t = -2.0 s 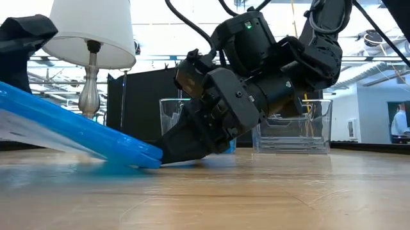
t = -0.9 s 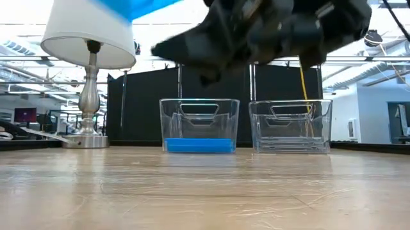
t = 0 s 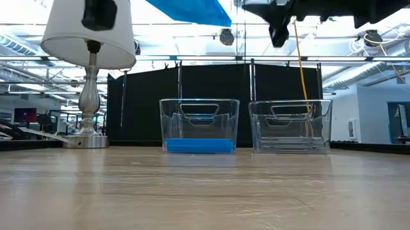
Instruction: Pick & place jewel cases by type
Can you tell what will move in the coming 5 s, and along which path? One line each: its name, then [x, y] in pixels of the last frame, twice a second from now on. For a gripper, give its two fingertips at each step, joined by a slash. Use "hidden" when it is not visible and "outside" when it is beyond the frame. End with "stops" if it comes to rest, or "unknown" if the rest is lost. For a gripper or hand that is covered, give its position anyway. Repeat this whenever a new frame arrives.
blue translucent disc case: [187, 5] [191, 9] [192, 8] [194, 6] [197, 4] [202, 9] [194, 42] [197, 60] [201, 64] [199, 95] [196, 111]
left gripper: outside [170, 1]/[172, 0] outside outside outside [166, 4]/[168, 0] [119, 17]/[117, 8] [77, 41]/[79, 36] [75, 60]/[77, 54] [60, 67]/[63, 62] [54, 77]/[58, 71]
right gripper: [243, 1]/[242, 7] [241, 24]/[239, 48] [231, 14]/[228, 36] [221, 5]/[217, 25] [217, 6]/[214, 15] [221, 10]/[219, 16] [224, 30]/[224, 33] [221, 40]/[221, 44] [217, 41]/[218, 45] [211, 69]/[213, 72] [212, 89]/[213, 92]

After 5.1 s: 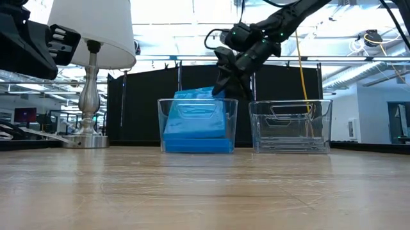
blue translucent disc case: [195, 114] [197, 122] [198, 135] stops
left gripper: [54, 79]/[58, 73] [59, 78]/[62, 72] [85, 68]/[88, 61] [96, 55]/[99, 49] outside [94, 30]/[94, 27] [87, 30]/[87, 27] [81, 30]/[81, 27] [78, 33]/[78, 30] [82, 40]/[82, 36] [83, 44]/[83, 40]
right gripper: [212, 92]/[214, 95] [215, 93]/[229, 102] [214, 75]/[221, 80] [242, 37]/[244, 39] [292, 30]/[293, 33] [306, 47]/[307, 50] [306, 50]/[307, 53] [306, 53]/[306, 56] [308, 54]/[309, 57] [313, 50]/[314, 54] [319, 45]/[320, 49]

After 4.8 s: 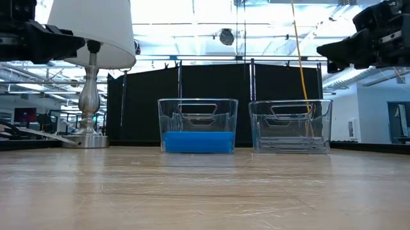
right gripper: [316, 48]/[318, 52] [323, 41]/[324, 45] [320, 45]/[320, 49] stops

